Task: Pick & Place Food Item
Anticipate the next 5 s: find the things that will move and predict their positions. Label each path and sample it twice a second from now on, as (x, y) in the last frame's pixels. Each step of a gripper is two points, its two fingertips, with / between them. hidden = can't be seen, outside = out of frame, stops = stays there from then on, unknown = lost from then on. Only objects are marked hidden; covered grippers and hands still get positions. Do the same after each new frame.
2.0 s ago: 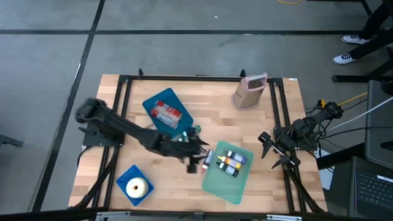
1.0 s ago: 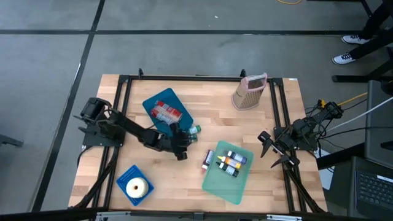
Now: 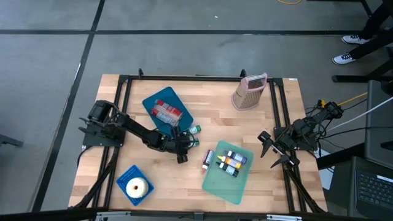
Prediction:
green paint bottle: (190, 144) (194, 145) (213, 153) (215, 166) (222, 174) (227, 178) (230, 180) (228, 178) stops
robot's left gripper: (187, 141)/(189, 148) (193, 144)/(193, 149) (212, 150)/(211, 156) (213, 164)/(211, 169) (222, 169)/(220, 175) (230, 178)/(227, 183) (230, 176)/(227, 182) (232, 174)/(228, 183) (231, 149)/(229, 158) (223, 145)/(223, 154) (197, 130)/(199, 139)

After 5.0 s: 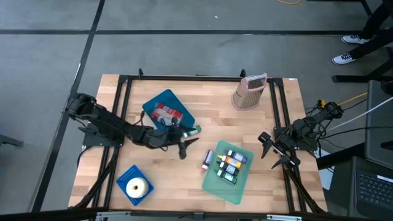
green paint bottle: (192, 131) (192, 131) (192, 131) (192, 131) (192, 131) (192, 131) (192, 131) (192, 131) (192, 131) (193, 130) (200, 136)
dark teal tray: (169, 115) (169, 115) (169, 115) (168, 112) (166, 109) (163, 107) stops
red and white snack packets: (167, 116) (167, 116) (167, 116) (166, 113) (165, 110) (163, 107) stops
robot's left gripper: (197, 130)/(199, 139) (194, 137)/(197, 144) (186, 137)/(189, 143) (178, 135)/(182, 141) (173, 132)/(177, 137) (167, 128)/(172, 133) (188, 138)/(190, 144) (189, 131)/(192, 139) (188, 128)/(191, 135) (190, 129)/(193, 136) (194, 136)/(195, 141)

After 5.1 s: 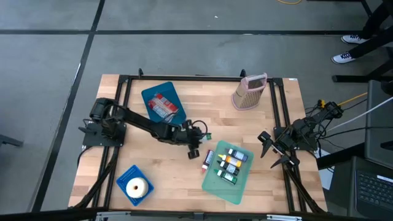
green paint bottle: (201, 138) (216, 164) (227, 178) (227, 188) stops
robot's left gripper: (200, 137)/(201, 142) (215, 160)/(213, 165) (229, 174)/(226, 180) (227, 184)/(224, 189) (234, 175)/(230, 186) (223, 130)/(226, 140) (210, 134)/(214, 141) (204, 146)/(209, 152) (201, 156)/(207, 162) (204, 159)/(210, 164) (201, 159)/(205, 162)

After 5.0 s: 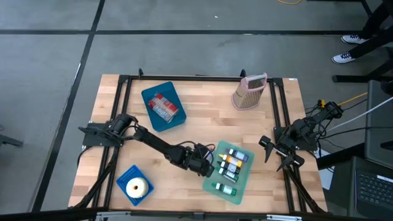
dark red paint bottle: (206, 161) (204, 163) (211, 163) (218, 167) (225, 172) (226, 177) (225, 182) (223, 181) hidden hidden hidden
robot's left gripper: (201, 159)/(205, 162) (199, 156)/(203, 161) (204, 155)/(206, 161) (213, 162)/(212, 169) (221, 170)/(219, 176) (222, 176)/(220, 181) (223, 175)/(220, 181) (225, 175)/(220, 183) (243, 170)/(241, 179) (223, 174)/(221, 185) (189, 182)/(185, 194)
robot's right gripper: (277, 170)/(265, 163) (277, 170)/(265, 163) (277, 171)/(266, 163) (277, 171)/(266, 163) (277, 171)/(266, 164) (278, 171)/(266, 164) (278, 171)/(266, 164) (278, 171)/(266, 164) (278, 171)/(266, 164) (293, 171)/(279, 167) (309, 176)/(297, 177)

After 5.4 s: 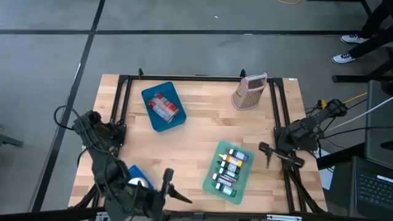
robot's left gripper: (192, 199)/(189, 211) (184, 200)/(181, 210) (162, 179)/(158, 187) (139, 159)/(134, 166) (136, 159)/(130, 165) (138, 161)/(132, 166) (134, 168)/(128, 172) (138, 164)/(133, 170) (147, 151)/(144, 157) (153, 144)/(150, 150) (156, 134)/(155, 141)
robot's right gripper: (282, 176)/(270, 170) (270, 172)/(259, 165) (270, 172)/(259, 165) (271, 173)/(261, 166) stops

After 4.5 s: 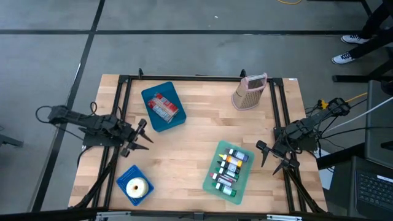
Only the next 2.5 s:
robot's left gripper: (153, 144)/(150, 150) (156, 134)/(155, 141) stops

